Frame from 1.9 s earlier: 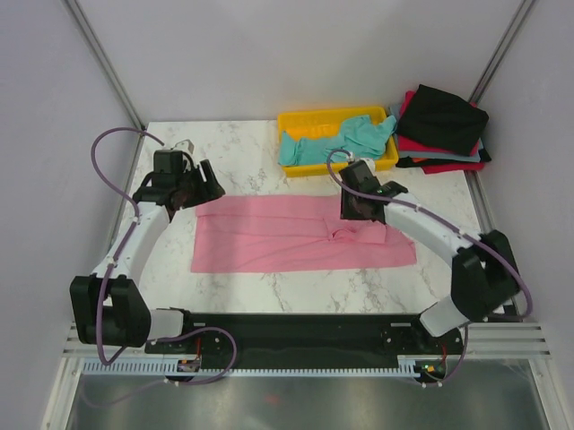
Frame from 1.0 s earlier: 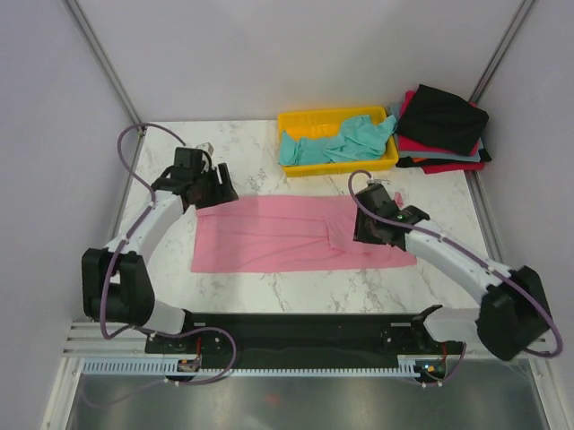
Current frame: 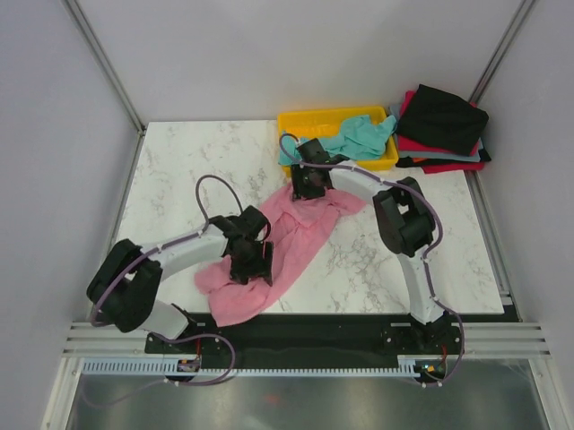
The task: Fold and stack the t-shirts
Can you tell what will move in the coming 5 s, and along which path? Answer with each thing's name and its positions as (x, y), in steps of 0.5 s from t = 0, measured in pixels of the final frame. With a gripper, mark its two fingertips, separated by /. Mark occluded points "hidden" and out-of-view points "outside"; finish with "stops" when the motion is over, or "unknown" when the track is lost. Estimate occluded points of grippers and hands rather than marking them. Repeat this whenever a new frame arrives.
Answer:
pink t-shirt: (276, 249) (252, 258) (256, 242) (264, 221) (265, 218) (265, 218) (265, 218) (265, 218) (262, 220) (261, 225) (262, 225)
robot's left gripper: (249, 283)/(270, 282) (272, 304)/(292, 300) (276, 286)/(300, 283) (263, 251)/(291, 249) (231, 252)/(258, 247) (215, 257)/(237, 246) (190, 236)/(216, 226) stops
robot's right gripper: (294, 200)/(307, 199) (224, 215)/(237, 210) (232, 177)/(244, 176) (242, 141)/(259, 142) (234, 128)/(257, 125) (276, 224)/(298, 219) (250, 300)/(268, 291) (244, 300)/(251, 297) (224, 290)/(224, 290) (216, 296)/(216, 296) (256, 299)/(258, 298)

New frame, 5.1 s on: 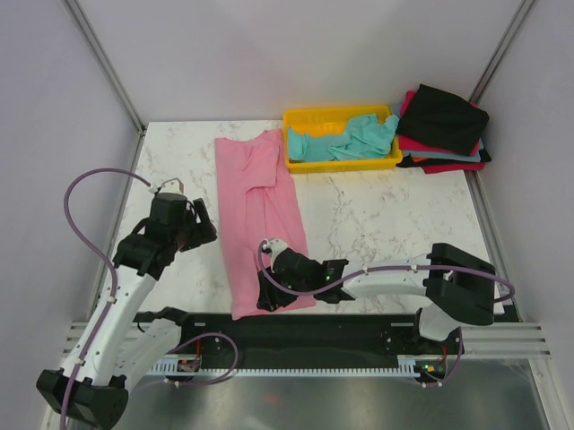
pink t-shirt: (263, 225) (263, 225) (263, 225) (263, 225) (263, 225) (263, 226) (264, 222) (261, 208) (259, 199) stops
robot's left gripper: (189, 237)/(214, 229) (216, 271)/(239, 266) (226, 308)/(243, 303) (227, 318)/(243, 312) (236, 310)/(239, 309) (238, 308)/(238, 308) (245, 295)/(245, 295) (229, 262)/(229, 262) (226, 229)/(226, 229) (226, 209)/(226, 209) (217, 204)/(230, 198)
robot's right gripper: (258, 306)/(269, 299) (279, 279)/(299, 272) (311, 293)/(330, 288) (308, 296)/(327, 291) (310, 300)/(318, 299) (310, 304)/(310, 304) (309, 303)/(309, 303) (300, 250)/(300, 250) (295, 210)/(295, 210) (291, 196)/(291, 196) (288, 182)/(299, 182)

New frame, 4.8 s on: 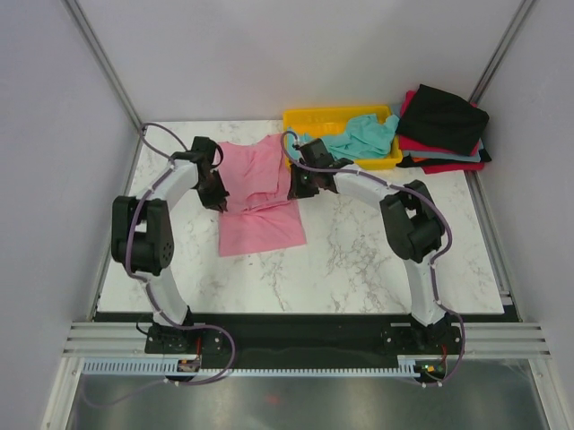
pink t-shirt: (258, 197) (258, 197) (258, 197) (258, 197) (258, 197) (258, 197) (256, 202) (254, 208) (255, 209) (265, 225) (274, 241)
robot's left gripper: (225, 210)/(225, 210) (210, 171)/(226, 164) (203, 243)/(220, 233) (207, 262)/(222, 252) (211, 255)/(224, 246) (223, 252)/(224, 252) (224, 248)/(224, 248) (226, 259)/(226, 259) (226, 260)/(226, 260) (229, 267)/(229, 267) (220, 273)/(220, 273)
robot's right gripper: (290, 197)/(292, 197) (295, 162)/(310, 163) (299, 241)/(319, 242) (298, 241)/(301, 241) (299, 245)/(299, 245) (299, 246)/(299, 246) (304, 247)/(304, 247) (301, 255)/(315, 256) (303, 255)/(303, 255) (312, 266)/(312, 266) (330, 283)/(330, 283)

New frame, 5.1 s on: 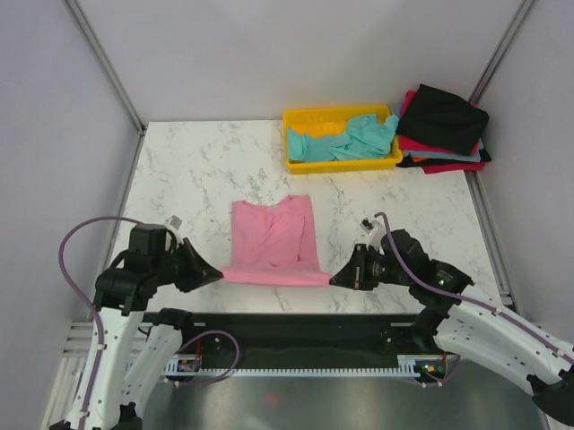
pink t-shirt: (275, 245) (274, 237) (274, 234) (275, 232) (276, 231) (264, 236) (283, 227) (334, 189) (386, 148) (407, 128) (425, 110)
robot's left gripper: (220, 274)/(220, 274) (222, 244)/(222, 244) (226, 214)/(226, 214) (221, 196)/(241, 186) (212, 205)/(232, 196) (206, 227)/(227, 218) (205, 231)/(225, 224) (206, 229)/(226, 222) (210, 231)/(229, 224) stops
robot's right gripper: (331, 281)/(331, 281) (325, 238)/(325, 238) (320, 210)/(320, 210) (308, 196)/(328, 198) (308, 216)/(326, 219) (291, 218)/(291, 218) (307, 207)/(307, 207) (350, 167)/(350, 167) (395, 120)/(395, 120) (423, 100)/(423, 100) (444, 82)/(444, 82)

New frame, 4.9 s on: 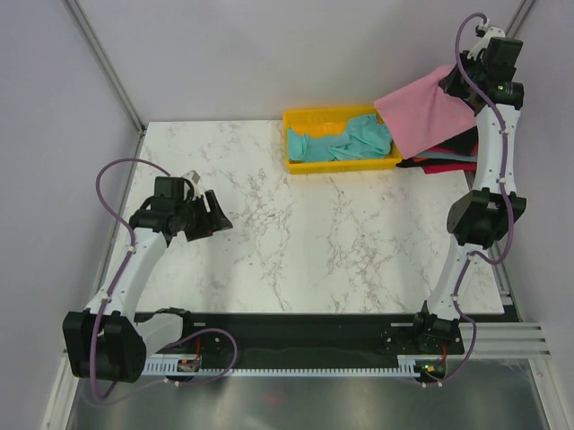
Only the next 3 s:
pink t-shirt: (425, 111) (428, 103) (432, 95) (437, 105) (442, 114) stops
robot's right gripper: (444, 84)/(444, 84) (448, 75)/(448, 75) (459, 59)/(459, 59) (465, 96)/(465, 96) (472, 83)/(495, 97) (503, 36)/(529, 54) (323, 185)/(349, 186)

